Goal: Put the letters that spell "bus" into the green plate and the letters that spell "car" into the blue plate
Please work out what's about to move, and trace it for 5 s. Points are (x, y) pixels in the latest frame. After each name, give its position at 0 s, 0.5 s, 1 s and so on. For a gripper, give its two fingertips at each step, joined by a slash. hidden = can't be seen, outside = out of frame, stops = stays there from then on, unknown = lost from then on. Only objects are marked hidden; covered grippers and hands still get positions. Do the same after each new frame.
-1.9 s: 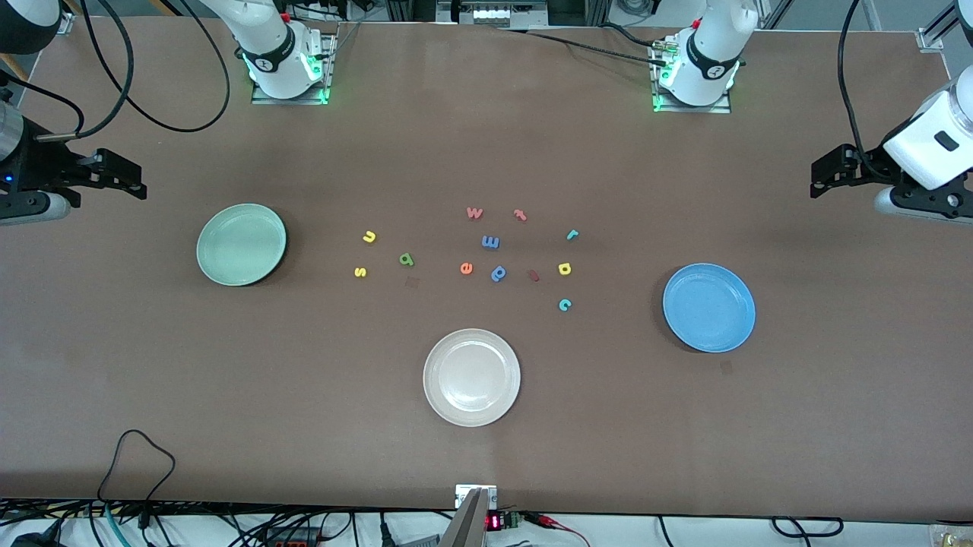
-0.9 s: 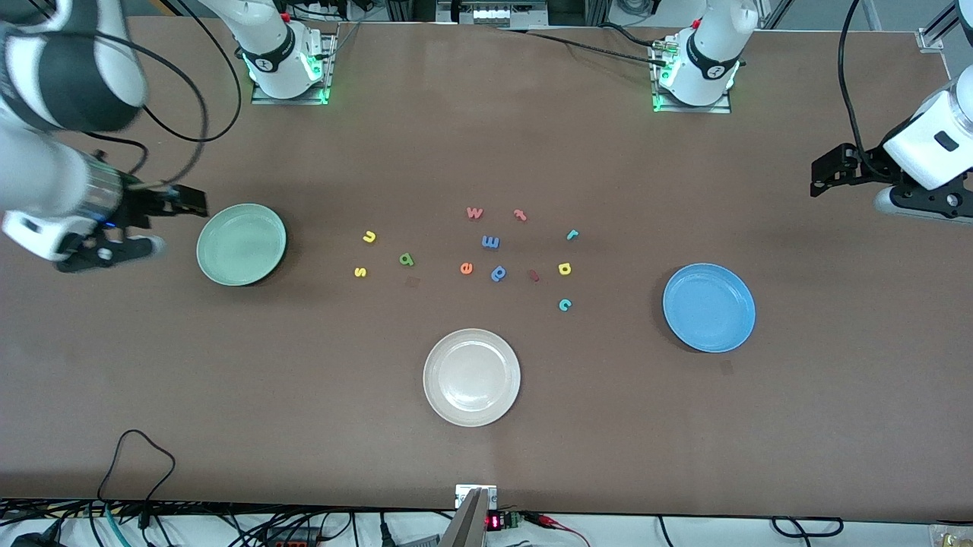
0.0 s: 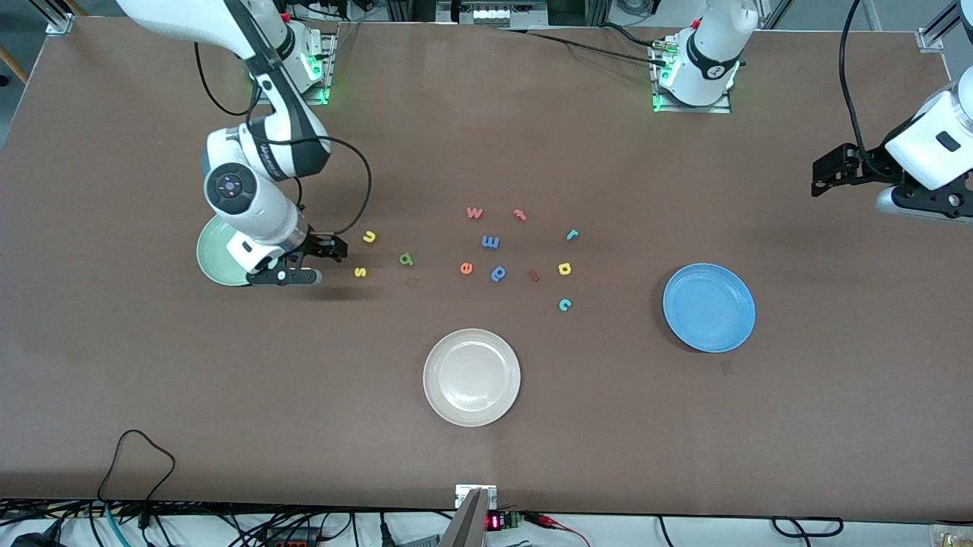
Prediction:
yellow letter s: (360, 272) (360, 272) (360, 272) (360, 272) (360, 272) (360, 272) (360, 272) hidden hidden hidden (251, 258)
robot's left gripper: (815, 192)/(878, 200) (815, 192)/(878, 200) (814, 192)/(877, 200) (814, 193)/(877, 201) (807, 201)/(868, 209) (750, 228)/(801, 238) (631, 289)/(676, 295) (557, 300)/(598, 306) (547, 294)/(584, 302) (552, 295)/(575, 300) (553, 298)/(573, 302)
robot's right gripper: (295, 259)/(336, 259) (316, 274)/(356, 276) (331, 276)/(368, 276) (340, 275)/(366, 275) (345, 273)/(368, 272) (348, 274)/(368, 273) (353, 274)/(364, 274) (347, 276)/(358, 276) (281, 261)/(294, 260) (238, 247)/(250, 246) (228, 249)/(260, 246)

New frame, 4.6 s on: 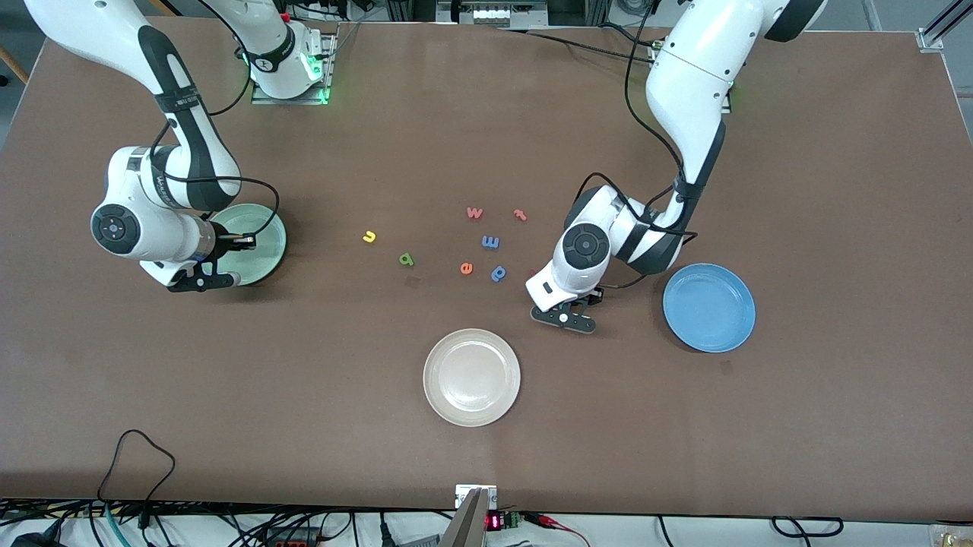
robot's left gripper: (552, 296)/(575, 301) (553, 298)/(573, 302) (557, 300)/(576, 306) (560, 301)/(571, 305) (578, 303)/(589, 306) (646, 278)/(658, 280) (691, 285)/(703, 288) (669, 280)/(696, 290) (577, 256)/(618, 258) (559, 265)/(599, 264) (554, 267)/(584, 265)
robot's right gripper: (238, 247)/(251, 246) (226, 250)/(264, 245) (274, 244)/(314, 240) (331, 235)/(369, 235) (341, 240)/(370, 243) (346, 237)/(374, 243) (354, 238)/(381, 244) (360, 235)/(386, 243) (360, 236)/(384, 244) (359, 237)/(380, 244) (356, 232)/(377, 238)

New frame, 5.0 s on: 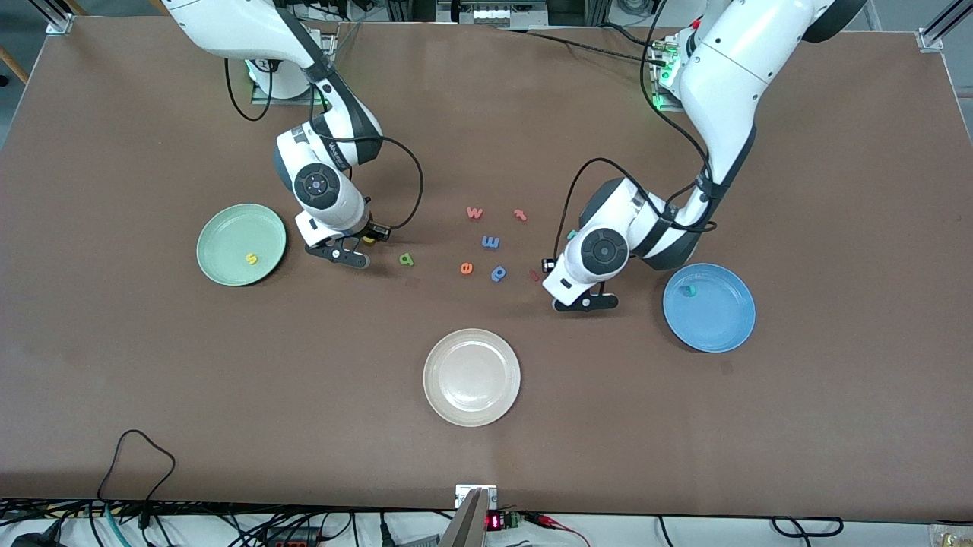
yellow letter u: (369, 237) (369, 237) (369, 237) (369, 237) (369, 237) (327, 241) (284, 245) (254, 246) hidden hidden hidden
robot's left gripper: (554, 268)/(585, 265) (553, 269)/(574, 267) (558, 269)/(569, 268) (625, 271)/(637, 272) (695, 286)/(708, 290) (668, 280)/(704, 292) (582, 253)/(622, 258) (564, 225)/(596, 240) (559, 222)/(581, 234) (565, 229)/(581, 238) (572, 235)/(578, 238)
robot's right gripper: (356, 232)/(377, 238) (356, 231)/(377, 236) (358, 231)/(377, 236) (360, 233)/(376, 237) (362, 235)/(375, 238) (361, 238)/(371, 240) (296, 242)/(307, 243) (233, 241)/(244, 241) (221, 246)/(258, 243) (278, 253)/(316, 248) (343, 251)/(367, 246)

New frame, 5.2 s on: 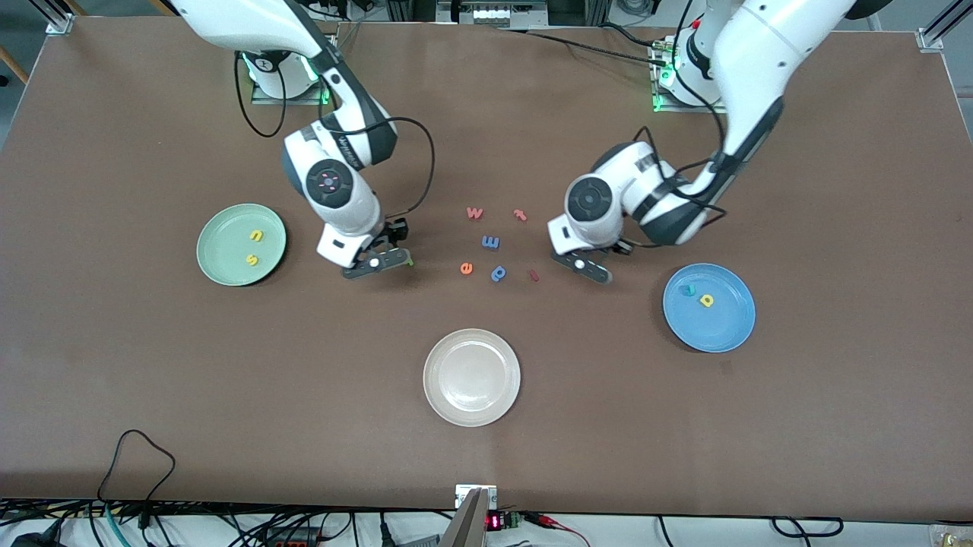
robot's left gripper: (604, 244)/(611, 247) (704, 282)/(711, 287) (703, 281)/(724, 297) (747, 250)/(795, 272) (810, 231)/(874, 241) (822, 246)/(882, 246) (799, 200)/(859, 202) (779, 194)/(840, 200) stops
robot's right gripper: (372, 251)/(394, 244) (389, 255)/(410, 247) (392, 259)/(412, 251) (397, 260)/(416, 252) (395, 265)/(415, 257) (399, 265)/(410, 260) (395, 268)/(405, 264) (308, 259)/(321, 257) (248, 248)/(260, 247) (227, 241)/(240, 239) (191, 260)/(227, 255)

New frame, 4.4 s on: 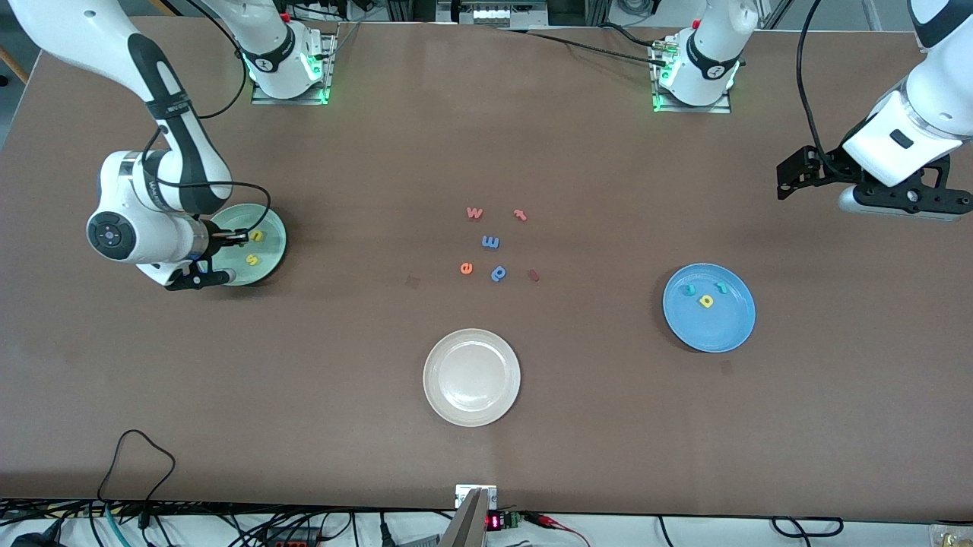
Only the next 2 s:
robot's left gripper: (781, 195)/(841, 201) (781, 196)/(842, 201) (782, 196)/(843, 201) (766, 201)/(828, 209) (761, 201)/(823, 210)
robot's right gripper: (231, 241)/(242, 240) (211, 250)/(237, 247) (135, 247)/(188, 240) (88, 207)/(147, 200) (97, 206)/(155, 198)

